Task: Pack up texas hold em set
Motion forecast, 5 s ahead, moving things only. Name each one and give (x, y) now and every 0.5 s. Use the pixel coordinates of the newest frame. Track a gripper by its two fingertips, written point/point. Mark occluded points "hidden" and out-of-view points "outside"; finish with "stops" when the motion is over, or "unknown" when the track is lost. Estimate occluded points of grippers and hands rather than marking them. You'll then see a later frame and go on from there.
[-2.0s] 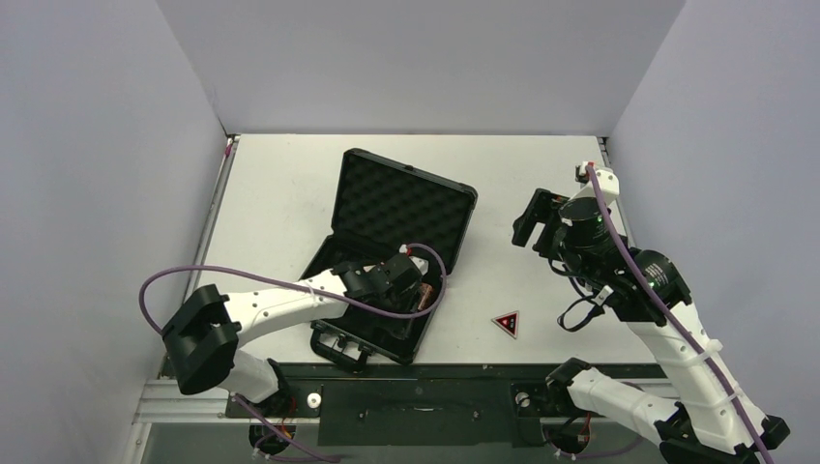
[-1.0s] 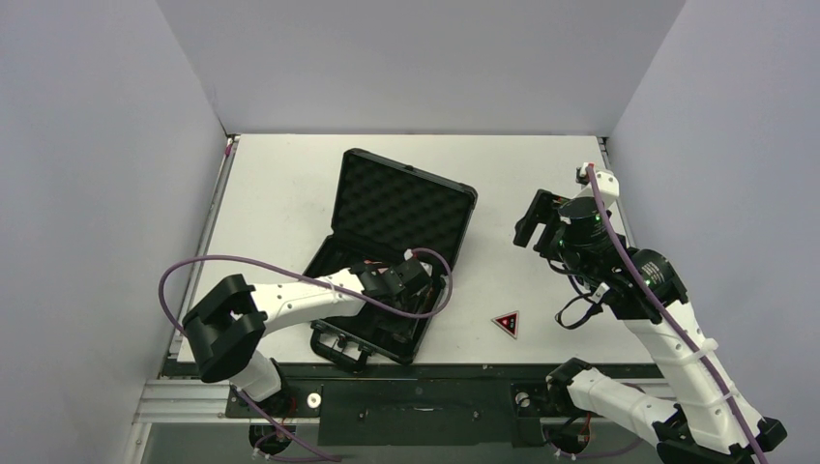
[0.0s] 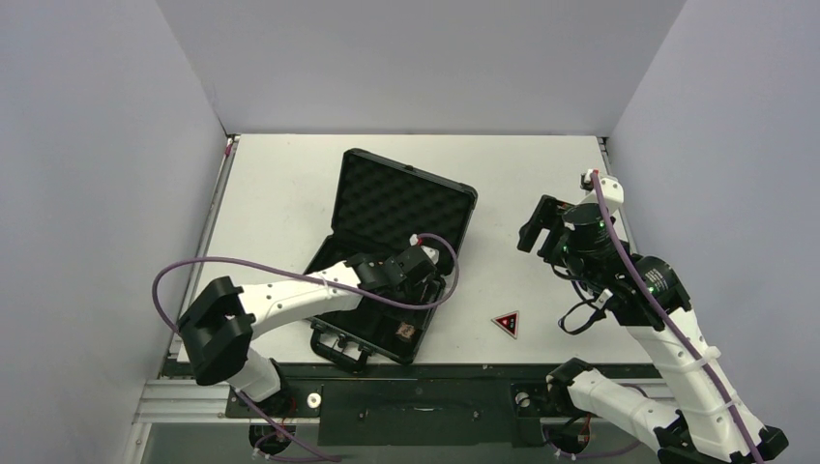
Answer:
robot's left gripper: (402, 315)/(423, 323) (393, 339)/(395, 340) (399, 345)/(401, 345) (404, 342)/(405, 343) (404, 338)/(406, 339) (383, 312)/(410, 325) (341, 289)/(377, 300) (311, 284)/(350, 288) (304, 287)/(344, 289) (306, 291)/(346, 292) (307, 294)/(347, 296)
robot's right gripper: (522, 230)/(554, 241) (520, 236)/(552, 246) (519, 237)/(551, 247) (519, 237)/(551, 247) (519, 239)/(551, 249) (520, 241)/(551, 252) (511, 278)/(547, 291) (499, 306)/(533, 319) (487, 315)/(523, 326) stops

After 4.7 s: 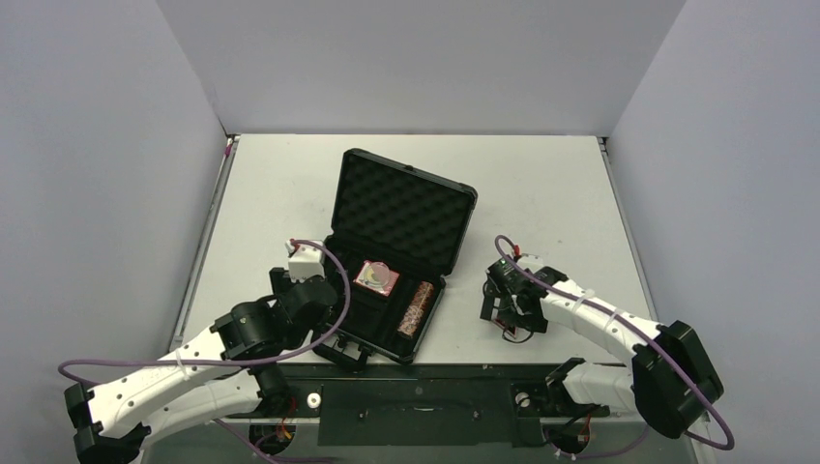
red and black triangular button: (507, 323) (507, 323) (507, 323) (508, 323) (511, 322) (509, 314) (505, 290) (494, 260) (458, 249) (426, 245) (398, 249)
robot's right gripper: (489, 320)/(523, 329) (486, 318)/(514, 324) (490, 320)/(511, 325) (493, 321)/(513, 325) (496, 323)/(517, 328) (493, 313)/(514, 317) (487, 285)/(509, 290) (477, 253)/(500, 257) (442, 246)/(467, 246) (405, 241)/(429, 238) (380, 247)/(402, 243)

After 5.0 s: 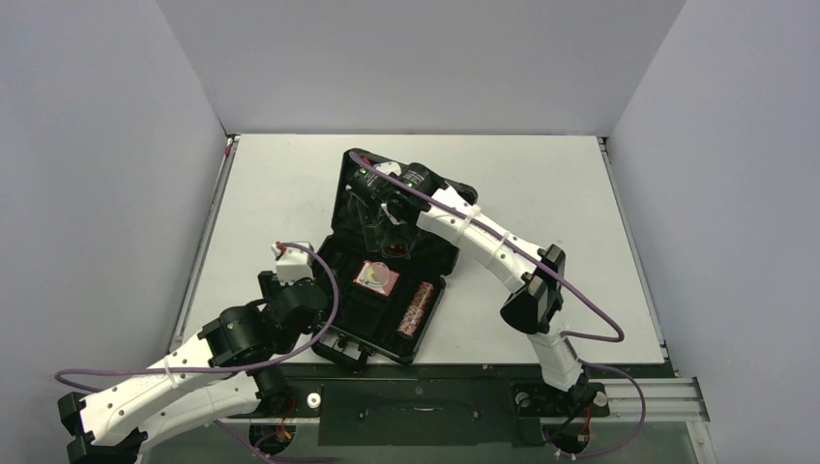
red and black triangular button: (397, 249) (390, 257) (384, 264) stops
robot's right gripper: (378, 249)/(401, 244) (372, 259)/(393, 254) (365, 269)/(385, 260) (365, 272)/(382, 261) (363, 282)/(378, 268) (367, 288)/(380, 272) (366, 288)/(377, 271) (369, 283)/(380, 266) (368, 284)/(383, 261) (364, 289)/(379, 266) (360, 278)/(377, 255)

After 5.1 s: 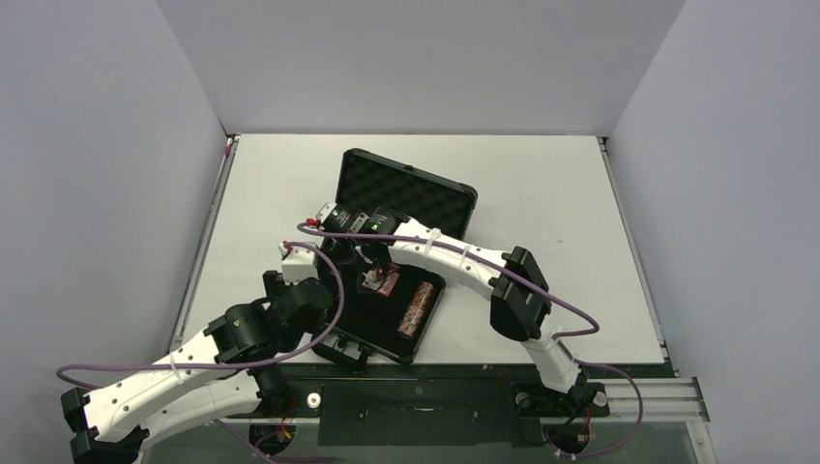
robot's left gripper: (300, 294)/(340, 295) (299, 294)/(338, 294) (296, 293)/(336, 292) (288, 269)/(330, 266) (293, 256)/(333, 251) (284, 262)/(325, 257) (282, 269)/(323, 264) (285, 271)/(326, 266) (283, 273)/(323, 268) (289, 279)/(328, 272) (293, 277)/(331, 268)
robot's right gripper: (359, 274)/(377, 251) (359, 242)/(383, 224) (406, 201)/(435, 193) (473, 183)/(499, 187) (495, 181)/(507, 189) (483, 184)/(486, 187) (468, 189)/(470, 191) (453, 190)/(455, 192) (444, 192)/(446, 194) (439, 207)/(441, 208) (435, 213)/(437, 215)

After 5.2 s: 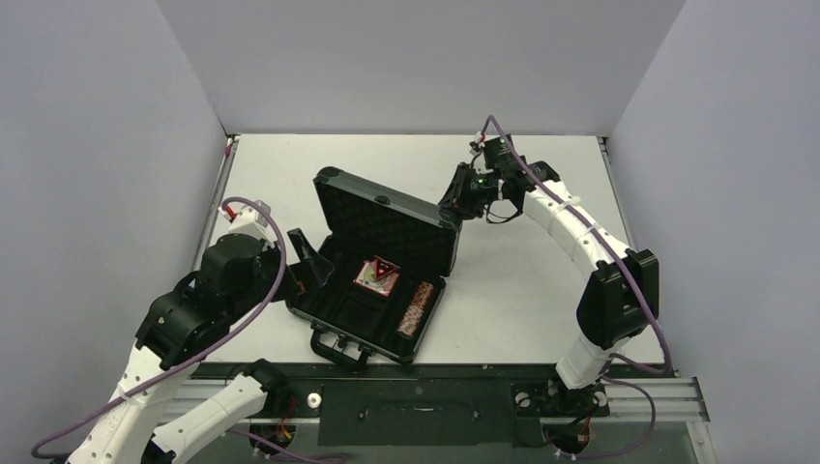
black hinged poker case: (375, 268) (372, 275) (368, 283) (365, 293) stops
robot's left gripper: (293, 275)/(330, 265) (293, 273)/(328, 263) (293, 273)/(328, 262) (288, 280)/(322, 268) (277, 316)/(307, 300) (275, 349)/(302, 332) (277, 373)/(304, 355) (282, 368)/(304, 352) (307, 358)/(321, 347) (317, 361)/(327, 354) (318, 363)/(326, 357)
robot's right gripper: (432, 214)/(434, 216) (424, 222)/(428, 224) (422, 234)/(427, 237) (423, 253)/(429, 256) (405, 267)/(416, 270) (379, 286)/(394, 288) (354, 287)/(371, 288) (355, 301)/(370, 299) (358, 290)/(372, 289) (354, 298)/(364, 297) (357, 306)/(365, 305)

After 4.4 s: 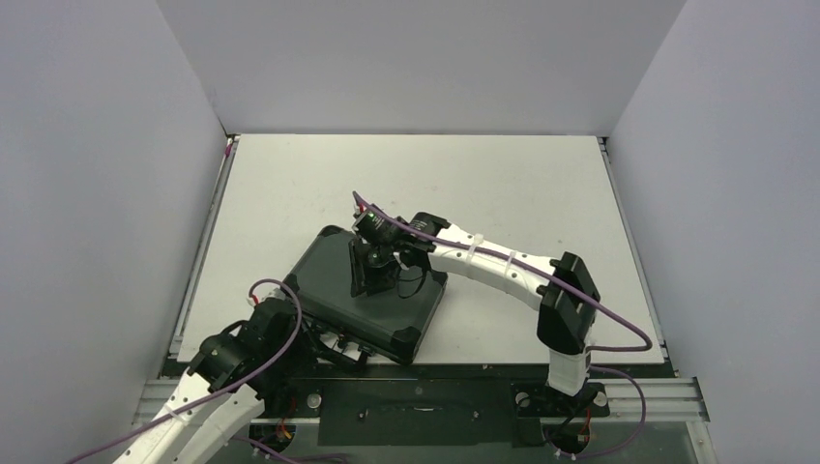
robot's left gripper: (317, 360)/(327, 352) (318, 363)/(327, 357) (320, 366)/(325, 362) (326, 365)/(330, 362) (328, 366)/(331, 363) (330, 363)/(334, 360) (331, 343)/(335, 340) (332, 339)/(336, 336) (330, 339)/(334, 336) (326, 347)/(328, 346) (339, 343)/(339, 343)
robot's right gripper: (353, 296)/(363, 295) (358, 306)/(366, 305) (354, 306)/(361, 305) (353, 306)/(359, 305) (353, 306)/(359, 305) (354, 307)/(359, 306) (355, 307)/(360, 306) (353, 306)/(357, 306) (353, 305)/(358, 304) (367, 302)/(371, 301) (371, 302)/(374, 301)

